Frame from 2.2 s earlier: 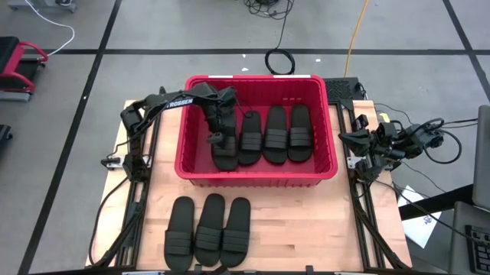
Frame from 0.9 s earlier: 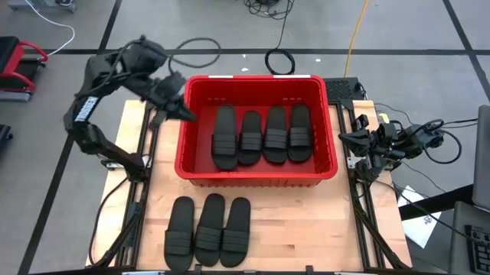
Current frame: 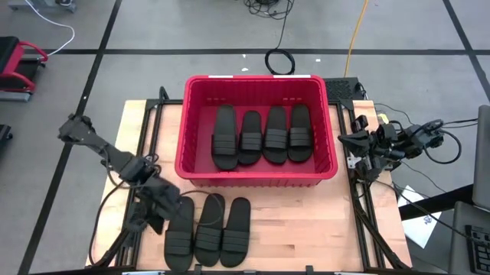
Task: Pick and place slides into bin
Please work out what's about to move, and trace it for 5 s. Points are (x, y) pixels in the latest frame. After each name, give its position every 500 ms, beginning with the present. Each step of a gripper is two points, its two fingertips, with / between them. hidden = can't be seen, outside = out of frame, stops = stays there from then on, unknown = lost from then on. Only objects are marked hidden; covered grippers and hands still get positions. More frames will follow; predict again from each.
black slide sandal: (179, 233) (179, 233) (179, 233) (179, 233) (179, 233) (178, 230) (175, 223) (191, 137) (226, 81) (250, 79) (243, 95)
robot's left gripper: (159, 235)/(159, 235) (176, 231)/(175, 235) (183, 226)/(176, 240) (186, 229)/(180, 241) (184, 239)/(178, 251) (177, 254)/(176, 255) (165, 252)/(165, 253) (188, 144)/(188, 145) (231, 89)/(231, 89) (249, 98)/(249, 98) (241, 112)/(241, 112)

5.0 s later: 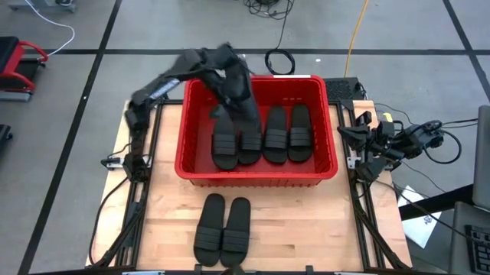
black slide sandal: (243, 95) (254, 121) (251, 136) stops
robot's left gripper: (241, 112)/(241, 112) (250, 133)/(250, 133) (250, 148)/(250, 148) (251, 144)/(251, 144) (249, 148)/(249, 148) (254, 144)/(253, 146) (254, 139)/(252, 145) (252, 116)/(248, 128) (196, 104)/(195, 106) (227, 155)/(227, 155) (189, 145)/(189, 145)
robot's right gripper: (338, 129)/(338, 129) (339, 129)/(339, 129) (339, 129)/(339, 129) (339, 129)/(339, 129) (339, 129)/(339, 129) (339, 129)/(339, 129) (339, 129)/(339, 129) (339, 132)/(339, 132) (338, 132)/(338, 132) (332, 140)/(332, 140) (331, 129)/(331, 129)

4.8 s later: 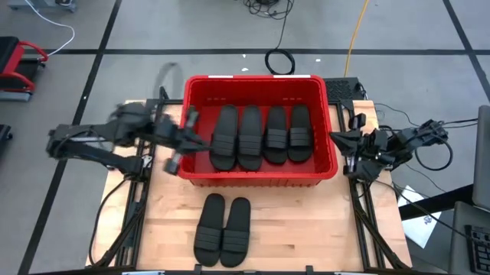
robot's left gripper: (211, 148)/(211, 148) (173, 140)/(173, 140) (184, 143)/(184, 143) (185, 144)/(185, 144) (185, 144)/(185, 145) (185, 144)/(185, 145) (185, 142)/(185, 143) (185, 142)/(185, 143) (185, 142)/(185, 142) (185, 142)/(185, 142) (185, 146)/(185, 146)
robot's right gripper: (330, 134)/(330, 134) (339, 119)/(339, 119) (308, 152)/(308, 148) (273, 201)/(269, 189) (254, 238)/(248, 228) (245, 239)/(240, 229) (235, 237)/(234, 226) (235, 230)/(236, 219) (243, 228)/(242, 219) (238, 226)/(239, 217) (237, 236)/(237, 228)

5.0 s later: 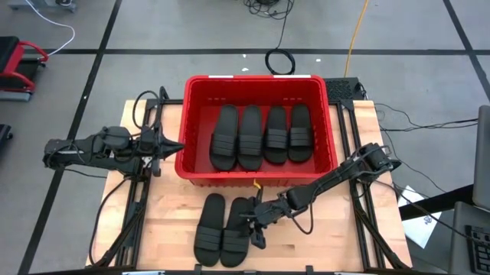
black slide sandal: (236, 232) (236, 232) (241, 228) (246, 223) (250, 218) (270, 187) (289, 156) (306, 127) (302, 127) (298, 129) (302, 132)
robot's left gripper: (185, 146)/(185, 146) (185, 147)/(185, 148) (185, 147)/(185, 148) (185, 147)/(185, 148) (185, 151)/(185, 152) (186, 143)/(186, 144) (184, 131)/(185, 132) (183, 126)/(183, 126) stops
robot's right gripper: (237, 236)/(237, 228) (236, 238)/(236, 230) (237, 248)/(238, 237) (233, 248)/(233, 247) (248, 216)/(248, 216) (292, 136)/(292, 135) (308, 139)/(308, 139) (307, 137)/(307, 137) (300, 133)/(300, 133) (296, 135)/(296, 135) (301, 138)/(301, 138)

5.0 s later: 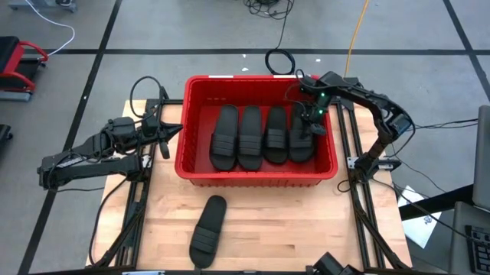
robot's left gripper: (183, 125)/(183, 126) (183, 125)/(183, 126) (183, 125)/(183, 126) (183, 128)/(183, 129) (181, 132)/(181, 133) (177, 122)/(177, 122) (179, 143)/(179, 143) (177, 200)/(177, 200) (200, 216)/(200, 216) (215, 230)/(207, 239) (211, 229)/(204, 241)
robot's right gripper: (301, 138)/(301, 138) (304, 143)/(304, 143) (305, 139)/(305, 135) (296, 108)/(297, 101) (315, 119)/(315, 119) (321, 147)/(321, 147) (321, 156)/(321, 156) (317, 152)/(317, 152) (322, 163)/(322, 163) (328, 176)/(328, 176) (329, 178)/(329, 178)

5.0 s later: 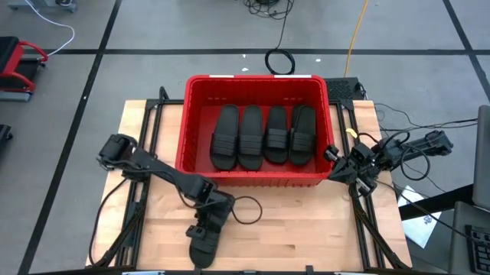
black slide sandal: (207, 231) (207, 231) (207, 236) (228, 195) (230, 133) (219, 110) (242, 105) (255, 112) (268, 119) (273, 120) (275, 123)
robot's left gripper: (211, 229)/(204, 241) (209, 238)/(203, 247) (204, 249)/(203, 249) (225, 205)/(225, 205) (228, 148)/(228, 148) (209, 123)/(209, 124) (237, 111)/(237, 111) (258, 115)/(258, 115) (267, 133)/(267, 133) (269, 136)/(269, 136) (272, 141)/(272, 141)
robot's right gripper: (329, 178)/(329, 178) (327, 179)/(327, 179) (328, 181)/(328, 181) (333, 184)/(333, 184) (326, 170)/(326, 170) (317, 138)/(317, 138) (318, 138)/(318, 138) (319, 146)/(319, 146) stops

